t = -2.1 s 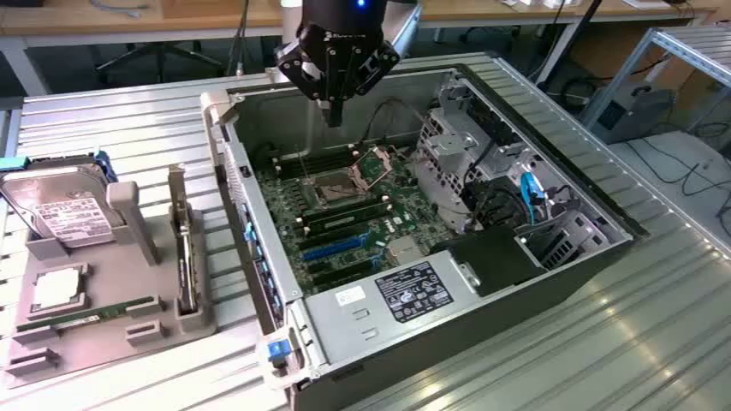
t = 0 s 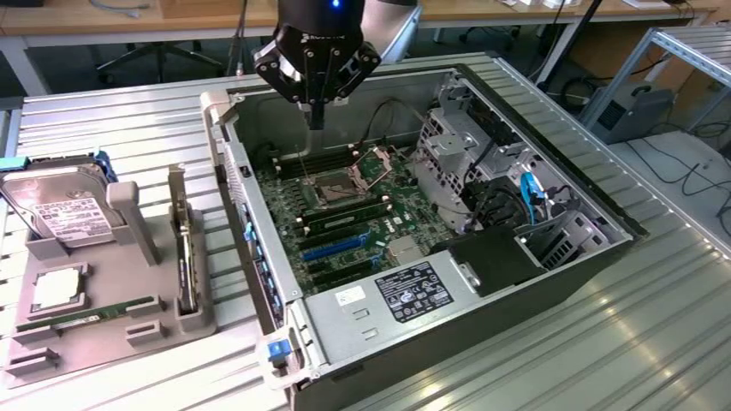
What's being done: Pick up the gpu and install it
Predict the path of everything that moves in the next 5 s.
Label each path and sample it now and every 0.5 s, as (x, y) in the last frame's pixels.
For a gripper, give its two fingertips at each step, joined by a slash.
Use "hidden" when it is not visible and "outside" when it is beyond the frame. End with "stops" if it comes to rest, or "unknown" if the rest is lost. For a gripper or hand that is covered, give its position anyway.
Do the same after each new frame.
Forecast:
gripper: (314, 125)/(314, 125) (294, 128)/(293, 128) (291, 129)/(290, 129) (289, 129)/(288, 129) (287, 129)/(287, 129) (285, 130)/(285, 130) (283, 130)/(282, 130) (281, 131)/(280, 131) stops

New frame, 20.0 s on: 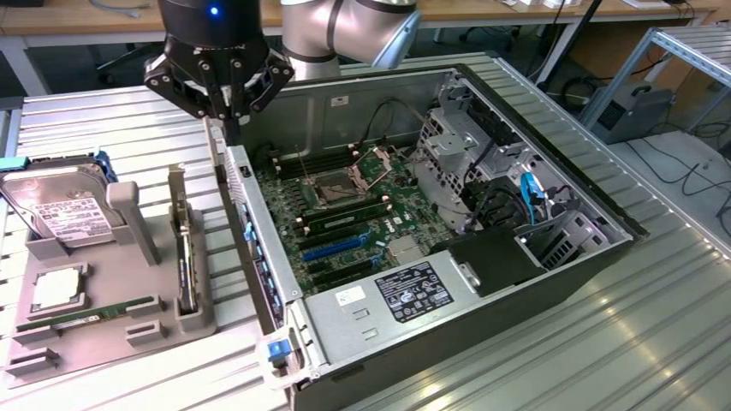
gripper: (234, 140)/(234, 140) (231, 141)/(230, 141) (227, 141)/(226, 142) (223, 142)/(223, 142) (220, 143)/(219, 143) (216, 143)/(215, 144) (212, 144)/(212, 144) (208, 145)/(207, 145) (205, 146)/(204, 146) (201, 146)/(200, 146) (197, 147)/(197, 147)

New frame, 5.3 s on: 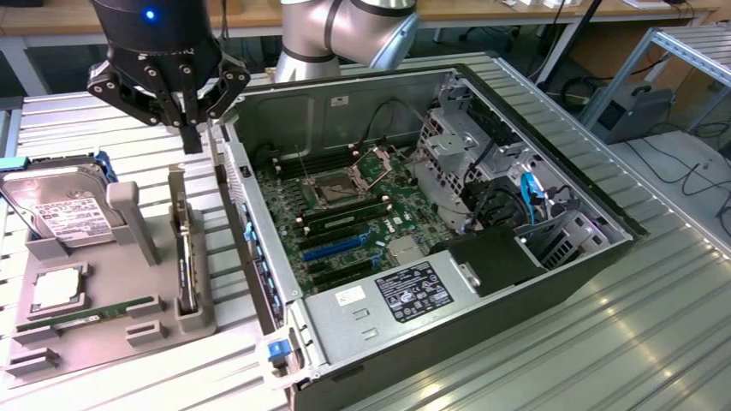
gripper: (195, 147)/(194, 147) (191, 148)/(191, 148) (187, 149)/(187, 149) (184, 149)/(183, 150) (179, 150)/(179, 150) (175, 151)/(174, 151) (171, 152)/(171, 152) (167, 153)/(167, 153) (162, 154)/(161, 154) stops

